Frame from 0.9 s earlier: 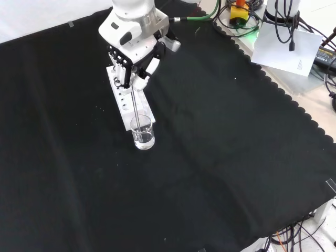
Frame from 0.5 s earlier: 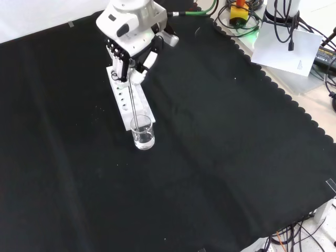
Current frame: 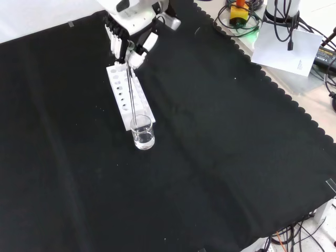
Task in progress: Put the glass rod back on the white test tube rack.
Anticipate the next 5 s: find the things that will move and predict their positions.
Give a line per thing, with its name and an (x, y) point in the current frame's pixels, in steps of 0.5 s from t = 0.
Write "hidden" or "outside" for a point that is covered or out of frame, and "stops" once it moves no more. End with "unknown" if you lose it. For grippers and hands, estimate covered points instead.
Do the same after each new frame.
glass rod: (131, 90) (129, 72) (109, 41) (103, 27) (119, 55) (127, 66) (126, 70) (124, 73) (122, 76) (121, 80) (122, 88)
robot's hand: (120, 64) (118, 42) (96, 10) outside (110, 30) (117, 36) (114, 40) (109, 48) (105, 45) (108, 52) (110, 66)

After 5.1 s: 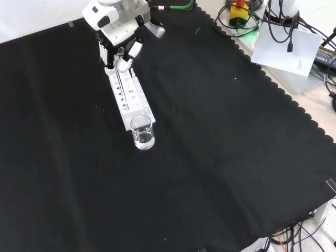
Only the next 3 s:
robot's hand: (110, 69) (109, 74) (109, 75) (107, 74) (107, 68) (105, 63) (105, 60)

